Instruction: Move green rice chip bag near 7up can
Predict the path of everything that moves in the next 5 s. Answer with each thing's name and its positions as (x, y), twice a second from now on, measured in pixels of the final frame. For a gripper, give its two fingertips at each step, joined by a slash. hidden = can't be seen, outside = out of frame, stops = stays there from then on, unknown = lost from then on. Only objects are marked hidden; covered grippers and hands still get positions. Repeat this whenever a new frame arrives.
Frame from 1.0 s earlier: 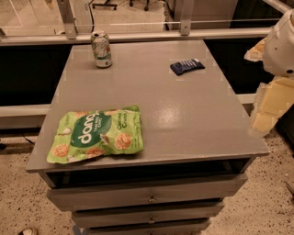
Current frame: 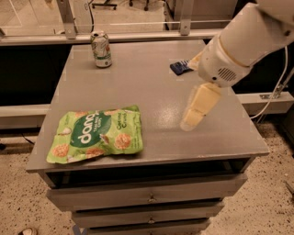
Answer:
green rice chip bag: (97, 134) (97, 134) (97, 134) (100, 131) (103, 128) (115, 120) (140, 101) (157, 82) (160, 69) (155, 62) (145, 57)
robot gripper: (186, 127)/(189, 65) (148, 130)/(155, 75) (122, 139)/(133, 88) (120, 138)/(128, 102) (118, 137)/(124, 116) (126, 129)/(130, 119) (149, 107)/(152, 100) (163, 88)/(165, 81) (163, 74)/(164, 68) (157, 66)/(158, 61) (147, 61)/(149, 56)

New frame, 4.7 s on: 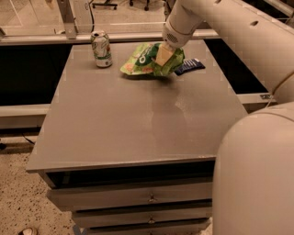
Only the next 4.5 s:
green rice chip bag: (154, 60) (140, 55) (131, 56) (124, 60) (121, 62) (119, 63) stops
7up can: (102, 50) (102, 50) (98, 49) (93, 48) (91, 47) (88, 47) stops
robot gripper: (155, 64)/(157, 59) (143, 59)/(144, 54) (133, 60)/(135, 55) (127, 64)/(129, 59) (124, 66)/(126, 61) (122, 69)/(124, 63) (119, 76)/(124, 58) (125, 75)/(131, 51) (133, 73)/(140, 43) (147, 69)/(158, 32)

